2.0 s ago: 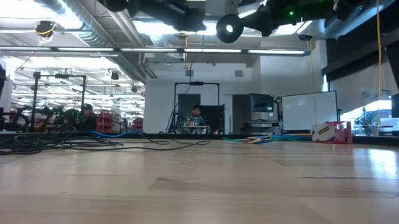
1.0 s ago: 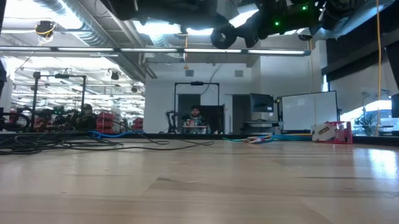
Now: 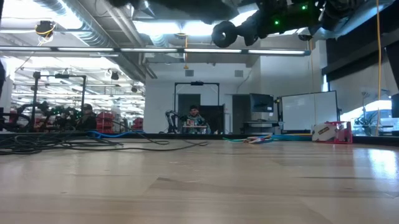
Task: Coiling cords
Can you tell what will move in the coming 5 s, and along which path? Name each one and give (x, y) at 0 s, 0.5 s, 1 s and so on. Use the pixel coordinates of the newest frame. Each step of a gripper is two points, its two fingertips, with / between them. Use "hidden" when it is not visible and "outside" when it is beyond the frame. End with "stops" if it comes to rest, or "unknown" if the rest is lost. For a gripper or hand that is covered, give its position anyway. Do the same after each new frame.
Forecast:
black spool: (224, 34) (224, 34) (224, 34) (224, 34) (224, 34) (222, 24) (223, 34) (223, 24) (222, 24) (223, 25) (224, 28)
thin black cord: (136, 133) (137, 134) (137, 134) (137, 134) (137, 134) (133, 135) (127, 135) (127, 134) (132, 134) (136, 134) (136, 134)
robot's left gripper: (229, 9)/(235, 13) (210, 48)/(215, 48) (230, 84)/(235, 81) (234, 90)/(238, 87) (237, 87)/(237, 86) (209, 105)/(210, 105) (196, 66)/(196, 66) (194, 64)/(194, 64) (224, 17)/(224, 17) (260, 41)/(260, 41) (234, 48)/(236, 49)
robot's right gripper: (231, 32)/(232, 32) (231, 32)/(232, 32) (231, 32)/(232, 32) (231, 32)/(232, 31) (231, 31)/(232, 31) (229, 21)/(230, 21) (230, 30)/(230, 30) (230, 21)/(230, 20) (230, 20)/(230, 20) (230, 25)/(231, 25) (232, 22)/(233, 22)

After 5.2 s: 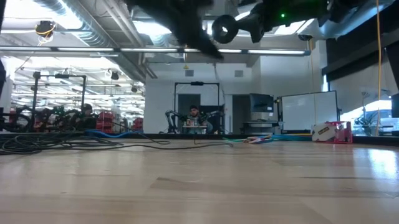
black spool: (225, 29) (226, 30) (226, 30) (226, 30) (226, 29) (225, 29) (225, 28) (225, 30) (225, 33) (223, 27) (222, 22)
robot's left gripper: (221, 56)/(222, 57) (201, 16)/(203, 15) (187, 52)/(187, 50) (197, 47)/(199, 46) (200, 46)/(203, 44) (220, 67)/(223, 66) (233, 73)/(237, 72) (227, 73)/(227, 73) (210, 54)/(210, 54) (210, 13)/(210, 13) (241, 24)/(241, 24)
robot's right gripper: (232, 25)/(232, 25) (232, 26)/(233, 26) (233, 27)/(233, 26) (233, 26)/(233, 26) (232, 25)/(232, 25) (232, 24)/(232, 24) (232, 24)/(232, 24) (230, 23)/(231, 23) (232, 30)/(232, 29) (233, 33)/(233, 33) (229, 25)/(229, 25)

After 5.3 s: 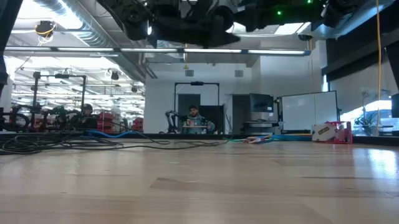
black spool: (221, 19) (224, 16) (227, 14) (227, 16) (226, 29) (223, 43) (213, 46) (211, 27) (212, 20) (215, 23) (216, 26)
thin black cord: (137, 134) (134, 134) (132, 134) (131, 134) (127, 133) stops
robot's left gripper: (240, 40)/(240, 40) (218, 68)/(218, 68) (206, 75)/(208, 77) (204, 81)/(204, 82) (186, 55)/(186, 55) (199, 16)/(199, 16) (220, 8)/(221, 8) (229, 52)/(229, 52) (223, 63)/(223, 63) (220, 60)/(220, 60) (219, 59)/(221, 61)
robot's right gripper: (227, 17)/(228, 17) (232, 5)/(232, 5) (235, 12)/(235, 12) (235, 14)/(235, 14) (234, 26)/(234, 26) (233, 47)/(233, 46) (220, 45)/(220, 45) (215, 29)/(215, 29) (220, 16)/(221, 16) (222, 19)/(222, 19) (222, 21)/(223, 20)

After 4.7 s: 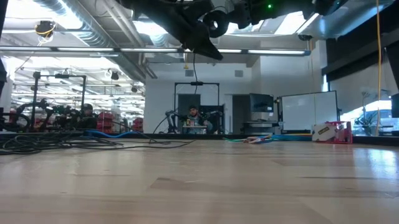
black spool: (216, 24) (216, 27) (216, 29) (217, 29) (217, 31) (217, 31) (216, 33) (215, 42) (213, 49) (213, 53) (212, 56)
thin black cord: (128, 134) (124, 133) (122, 131) (121, 130) (121, 130) (123, 131) (127, 133) (133, 135) (136, 136) stops
robot's left gripper: (221, 59)/(221, 59) (210, 40)/(214, 40) (193, 23)/(195, 21) outside outside (177, 36)/(177, 33) (169, 36)/(173, 40) (197, 29)/(201, 30) (195, 37)/(198, 38) (208, 31)/(209, 30) (213, 39)/(214, 40)
robot's right gripper: (222, 19)/(222, 19) (222, 22)/(223, 22) (222, 23)/(222, 23) (222, 23)/(222, 23) (223, 26)/(224, 26) (223, 26)/(223, 26) (223, 23)/(223, 23) (221, 30)/(221, 30) (219, 41)/(219, 40) (218, 49)/(217, 49) (215, 47)/(215, 46)

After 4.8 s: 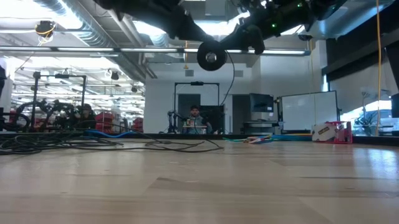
black spool: (212, 56) (212, 57) (213, 57) (211, 53) (210, 52) (210, 52) (209, 36) (207, 10) (204, 1) stops
robot's left gripper: (210, 40)/(212, 41) (212, 41)/(213, 41) (208, 40)/(208, 41) (205, 45)/(205, 47) (205, 46)/(205, 46) (205, 46)/(205, 46) (204, 32)/(204, 32) (196, 0)/(196, 0) outside outside outside
robot's right gripper: (215, 48)/(215, 48) (215, 47)/(215, 47) (216, 49)/(216, 49) (215, 46)/(216, 46) (214, 44)/(214, 43) (215, 44)/(216, 43) (245, 35)/(244, 34) (257, 68)/(254, 68) (246, 46)/(242, 48) (235, 39)/(232, 42) (232, 43)/(232, 43)

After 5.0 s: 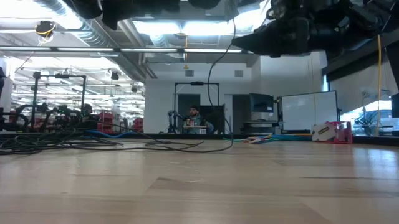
black spool: (204, 1) hidden hidden (207, 2) (208, 2) (210, 14) (212, 23) (213, 19) (214, 14) (214, 10) (215, 6)
robot's left gripper: outside outside outside outside outside (200, 3)/(200, 3) (200, 11)/(200, 11) (200, 10)/(200, 10) outside stops
robot's right gripper: (232, 43)/(232, 43) (213, 43)/(213, 43) (198, 42)/(198, 42) (191, 27)/(191, 27) (189, 24)/(189, 24) (195, 23)/(195, 23) (210, 27)/(209, 25) (246, 60)/(240, 64) (225, 73)/(220, 73) (211, 76)/(208, 76) (207, 70)/(207, 70)

